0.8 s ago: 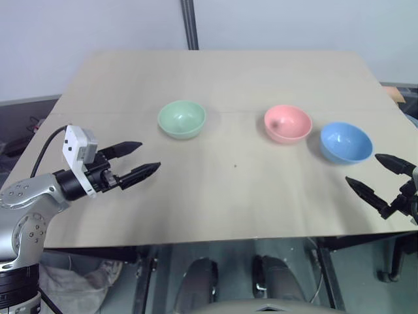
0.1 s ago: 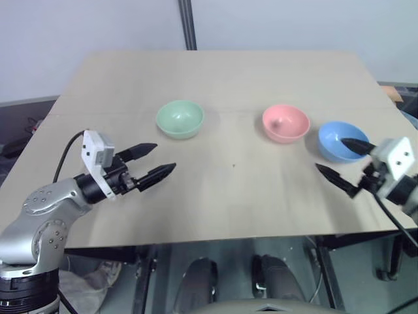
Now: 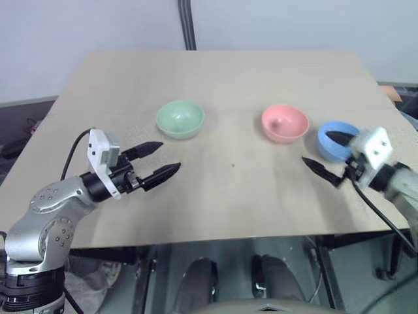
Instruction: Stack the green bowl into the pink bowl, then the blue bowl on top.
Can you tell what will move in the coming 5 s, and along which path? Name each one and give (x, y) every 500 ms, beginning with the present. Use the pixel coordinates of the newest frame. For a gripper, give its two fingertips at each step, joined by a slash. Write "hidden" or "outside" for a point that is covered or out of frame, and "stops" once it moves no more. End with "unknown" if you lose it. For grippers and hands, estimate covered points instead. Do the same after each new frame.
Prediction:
pink bowl: (287, 124) (289, 122) (270, 128) (255, 147) (250, 154) (252, 154) (255, 156) (252, 156) (243, 155) stops
green bowl: (181, 119) (181, 119) (181, 119) (181, 119) (191, 117) (215, 111) (245, 130) (259, 159) (247, 156) (251, 157) (248, 155)
blue bowl: (345, 142) (345, 142) (345, 142) (345, 142) (345, 142) (345, 142) (345, 142) (345, 142) (344, 141) (337, 139) (312, 134)
left gripper: (163, 143)/(181, 164) (172, 144)/(188, 167) (169, 142)/(185, 165) (162, 121)/(180, 144) (176, 119)/(189, 131) (206, 125)/(216, 135) (237, 135)/(237, 154) (240, 136)/(237, 168) (213, 125)/(223, 154) (197, 132)/(208, 161) (194, 134)/(203, 162)
right gripper: (325, 133)/(302, 157) (278, 135)/(272, 148) (262, 147)/(257, 153) (252, 143)/(245, 165) (259, 134)/(246, 160) (284, 133)/(266, 155) (315, 136)/(293, 153) (339, 140)/(316, 155) (337, 139)/(316, 155) (331, 143)/(312, 157) (305, 144)/(290, 155)

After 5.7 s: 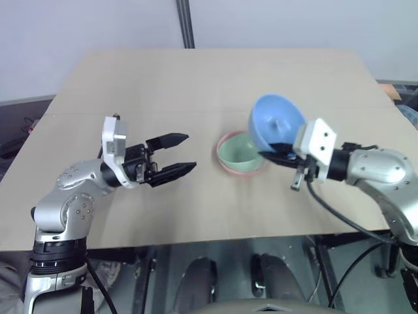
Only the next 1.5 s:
green bowl: (244, 152) (245, 151) (246, 150) (251, 148)
blue bowl: (278, 126) (265, 136) (254, 140) (252, 143)
left gripper: (189, 136)/(197, 164) (189, 137)/(197, 164) (187, 139)/(197, 164) (181, 144)/(193, 168)
right gripper: (268, 145)/(258, 153) (260, 140)/(250, 158) (255, 126)/(243, 155) (272, 124)/(256, 158)

